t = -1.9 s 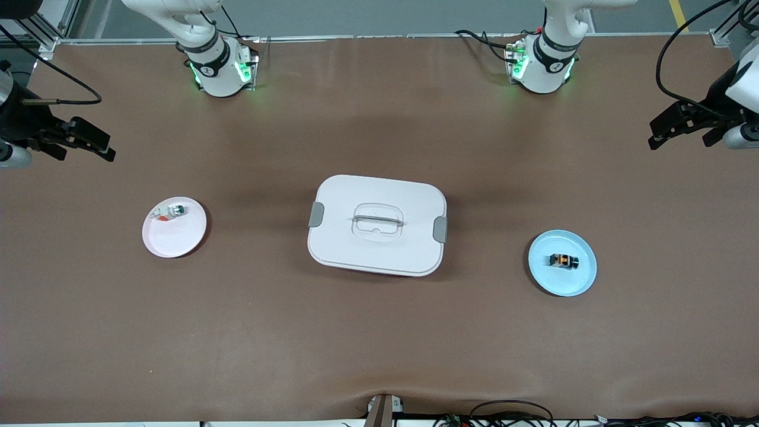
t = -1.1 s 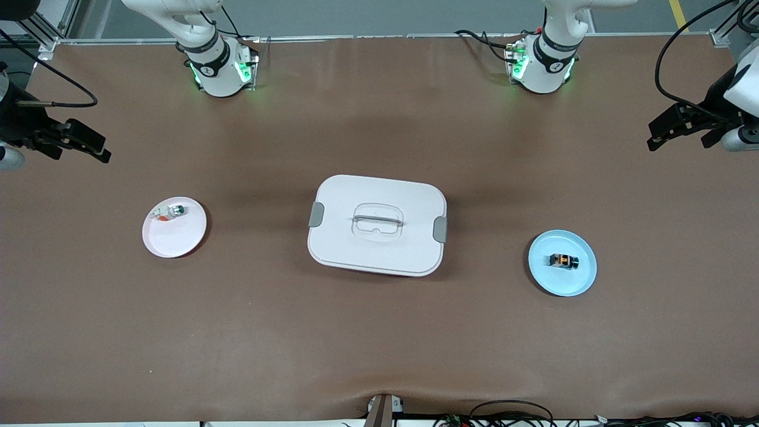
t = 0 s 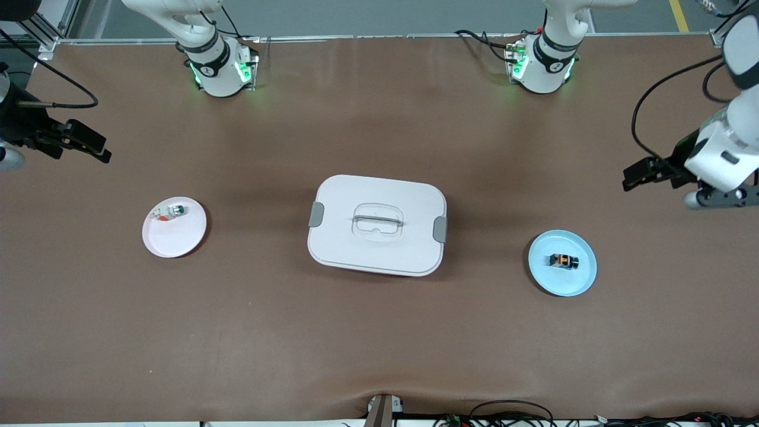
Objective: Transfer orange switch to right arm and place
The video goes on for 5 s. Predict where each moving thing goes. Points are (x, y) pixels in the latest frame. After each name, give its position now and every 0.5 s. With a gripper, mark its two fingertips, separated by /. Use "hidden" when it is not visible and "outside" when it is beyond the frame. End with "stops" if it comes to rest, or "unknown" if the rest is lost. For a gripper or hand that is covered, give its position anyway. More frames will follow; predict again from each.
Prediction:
robot's left gripper: (626, 187)/(671, 184) (604, 226)/(645, 223) (584, 247)/(621, 248) (570, 255)/(606, 259) (560, 257)/(593, 261) (553, 258)/(585, 261) (549, 260)/(580, 264) (548, 261)/(579, 265) (550, 262)/(576, 265) (551, 262)/(575, 265) (556, 264)/(580, 267)

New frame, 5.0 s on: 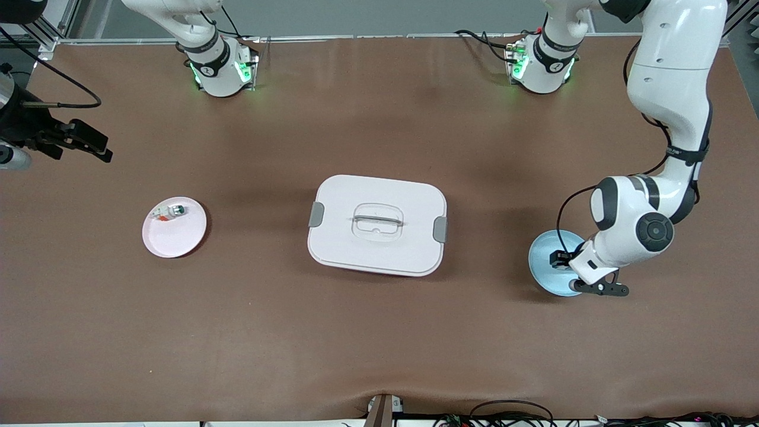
orange and black switch: (565, 261) (576, 250) (575, 226) (525, 199) (467, 169) (419, 156) (381, 158) (345, 162) (310, 166) stops
robot's left gripper: (556, 264)/(580, 267) (571, 252)/(596, 254) (571, 225)/(597, 225) (519, 199)/(547, 195) (461, 171)/(488, 163) (414, 161)/(433, 140) (358, 166)/(367, 138) (310, 170)/(316, 143) (304, 175)/(310, 150) stops
robot's right gripper: (63, 155)/(109, 158) (62, 156)/(108, 158) (58, 156)/(104, 160) (71, 170)/(115, 173) (75, 181)/(118, 185) (92, 198)/(132, 202) (101, 202)/(140, 205) (146, 203)/(176, 201) (184, 192)/(212, 183) (210, 185)/(233, 171) (266, 180)/(291, 165)

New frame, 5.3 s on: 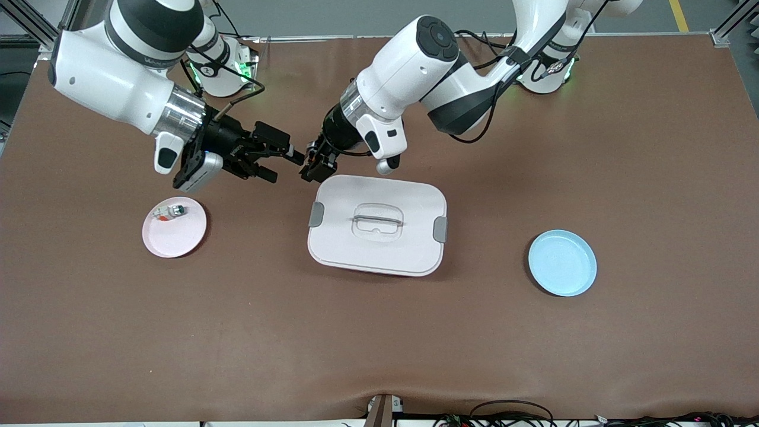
robot's right gripper: (278, 178)/(303, 162) (286, 176)/(310, 161) (287, 176)/(311, 160) (290, 176)/(314, 160) (293, 176)/(318, 159) (293, 177)/(318, 159) (293, 178)/(319, 160) (296, 179)/(319, 163) (310, 174)/(321, 166) stops

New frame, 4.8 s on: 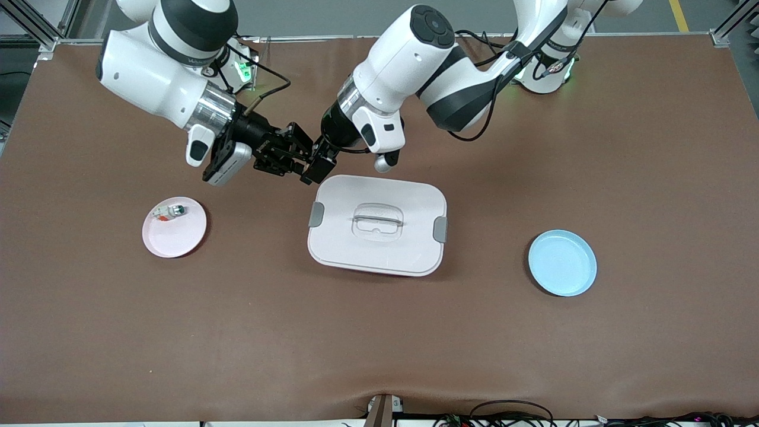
orange and black switch: (307, 167) (311, 177) (299, 193) (255, 208) (198, 214) (166, 221) (167, 227) (167, 233) (171, 233) stops
robot's left gripper: (304, 180)/(315, 149) (305, 182)/(317, 151) (325, 204)/(333, 170) (344, 220)/(351, 186) (382, 243)/(387, 209) (428, 258)/(430, 224) (482, 265)/(487, 232) (518, 253)/(543, 235) (561, 248)/(597, 247) (607, 237)/(646, 235) (634, 216)/(678, 212)
robot's right gripper: (313, 175)/(324, 167) (312, 181)/(324, 172) (300, 199)/(312, 188) (250, 215)/(262, 203) (191, 221)/(202, 208) (161, 228)/(167, 213) (168, 237)/(173, 223) (167, 240)/(172, 227) (172, 241)/(177, 228) stops

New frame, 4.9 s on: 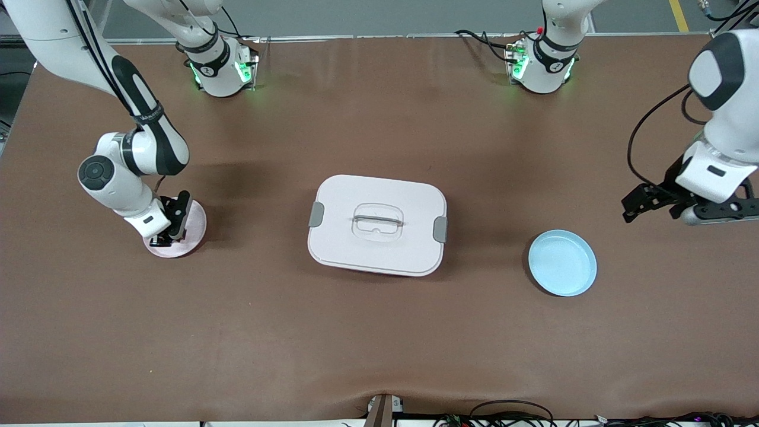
robot's left gripper: (628, 220)/(671, 216) (651, 213)/(696, 208) (649, 211)/(694, 206) (648, 209)/(693, 204) (648, 207)/(693, 202) (655, 202)/(702, 197) (671, 175)/(720, 170) (675, 158)/(726, 153) (669, 153)/(720, 149) (658, 151)/(709, 147) (655, 152)/(704, 147)
robot's right gripper: (175, 241)/(178, 228) (175, 241)/(179, 228) (171, 246)/(180, 221) (167, 246)/(177, 217) (160, 236)/(179, 210) (143, 231)/(170, 208) (115, 221)/(148, 201) (94, 212)/(133, 199) (77, 208)/(120, 203) (62, 201)/(108, 197) (81, 203)/(127, 196)

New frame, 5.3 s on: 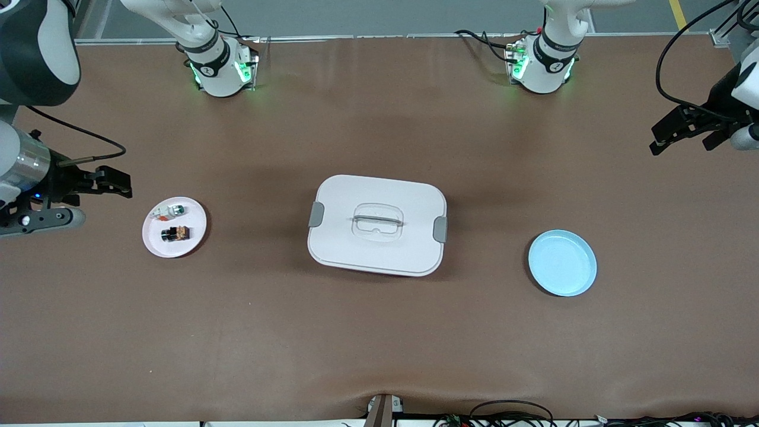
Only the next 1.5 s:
robot's right gripper: (80, 200)/(128, 193) (74, 196)/(123, 191) (78, 182)/(123, 184) (73, 184)/(117, 185)

